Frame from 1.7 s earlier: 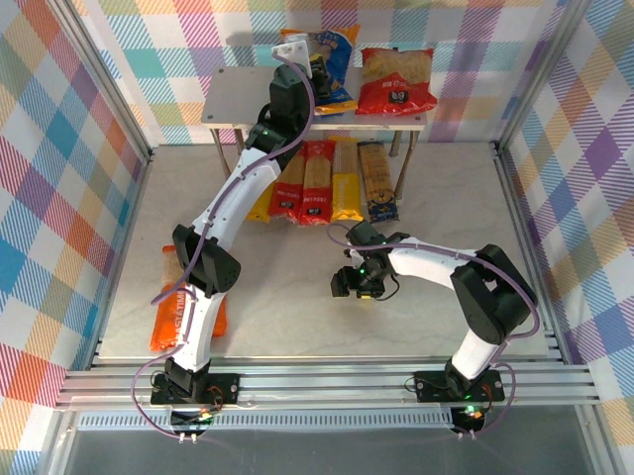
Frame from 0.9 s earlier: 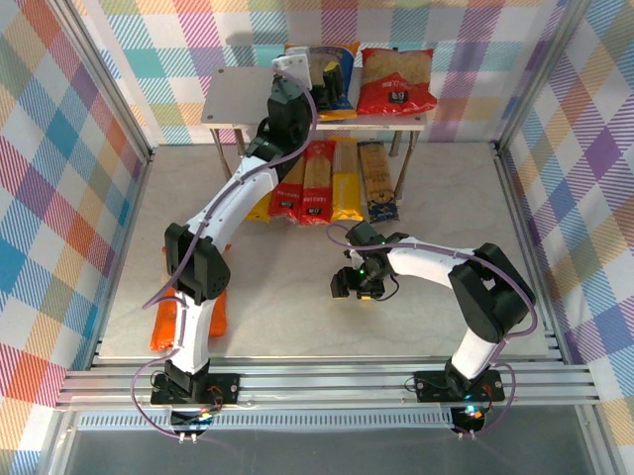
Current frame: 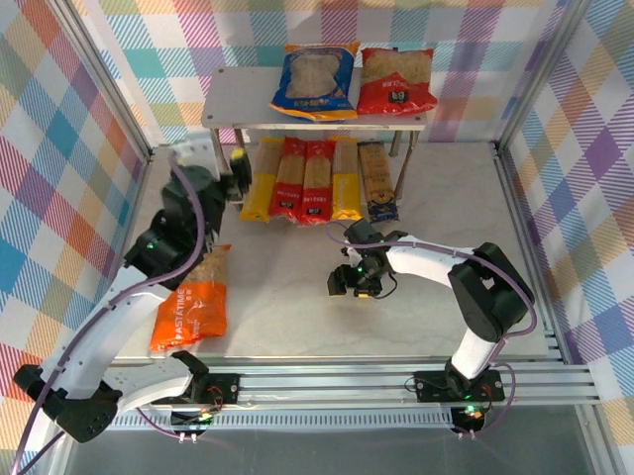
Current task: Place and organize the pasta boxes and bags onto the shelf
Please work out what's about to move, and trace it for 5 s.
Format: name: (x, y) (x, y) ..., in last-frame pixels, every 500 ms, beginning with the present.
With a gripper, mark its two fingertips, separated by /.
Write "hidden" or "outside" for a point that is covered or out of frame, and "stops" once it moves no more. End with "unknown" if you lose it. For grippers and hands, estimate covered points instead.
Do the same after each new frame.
orange pasta bag: (192, 296) (192, 296) (192, 296) (191, 296) (190, 296) (200, 297) (247, 297) (285, 287) (287, 284) (289, 282) (290, 280)
robot's left gripper: (201, 157)/(239, 153) (190, 242)/(226, 237) (158, 237)/(196, 224) (134, 242)/(173, 225) (130, 243)/(169, 226) (142, 239)/(181, 225) (184, 235)/(220, 227) (222, 259)/(244, 257) (258, 267)/(282, 269) (271, 268)/(300, 272) (271, 272)/(305, 279)
robot's right gripper: (332, 294)/(354, 295) (304, 298)/(322, 298) (233, 321)/(250, 317) (217, 323)/(236, 319) (213, 322)/(226, 320) (231, 320)/(232, 320) (283, 312)/(284, 312) (324, 302)/(324, 303) (311, 309)/(314, 309) (337, 281)/(363, 284) (353, 277)/(380, 281)

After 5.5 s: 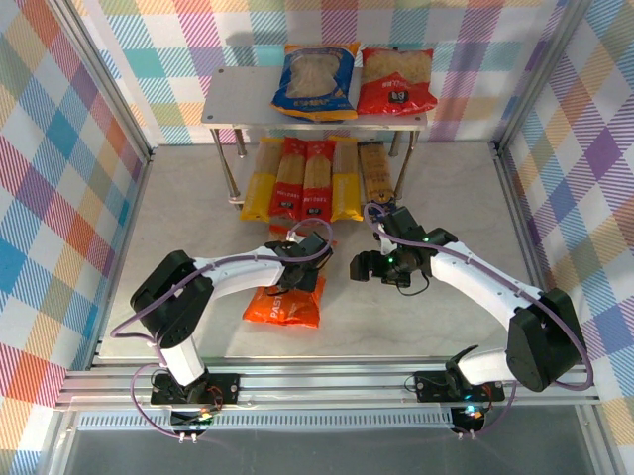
orange pasta bag: (291, 278) (290, 278) (288, 278) (262, 260) (228, 184) (222, 112) (233, 79) (239, 73) (241, 75) (244, 77) (244, 80)
robot's left gripper: (279, 274)/(305, 279) (294, 274)/(294, 274) (287, 274)/(289, 275) (261, 254)/(263, 254) (214, 190)/(217, 190) (224, 91)/(227, 91) (233, 54)/(236, 54) (237, 59)/(240, 59) (235, 59)/(237, 59) (228, 67)/(247, 66) (221, 71)/(259, 69)
robot's right gripper: (355, 276)/(382, 280) (356, 277)/(382, 282) (356, 277)/(383, 281) (356, 277)/(383, 281) (352, 267)/(380, 271) (349, 262)/(376, 266) (349, 264)/(376, 267) (348, 265)/(375, 268) (348, 265)/(375, 268) (348, 265)/(376, 268) (351, 261)/(380, 264)

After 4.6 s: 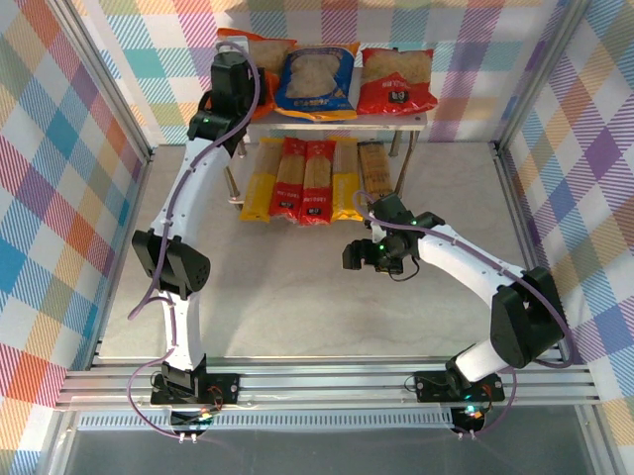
robot's left gripper: (228, 72)/(252, 71) (220, 70)/(259, 68) (191, 59)/(230, 55) (170, 170)/(204, 164) (184, 230)/(222, 223) (191, 239)/(226, 234) (193, 233)/(228, 227) (203, 245)/(237, 244) (201, 234)/(236, 232) stops
robot's right gripper: (348, 265)/(376, 268) (353, 255)/(384, 258) (384, 229)/(414, 235) (405, 220)/(436, 229) (412, 229)/(447, 240) (417, 231)/(452, 242) (426, 228)/(460, 240) (429, 237)/(463, 246) (429, 230)/(463, 238) (423, 231)/(456, 234) (423, 229)/(455, 232)

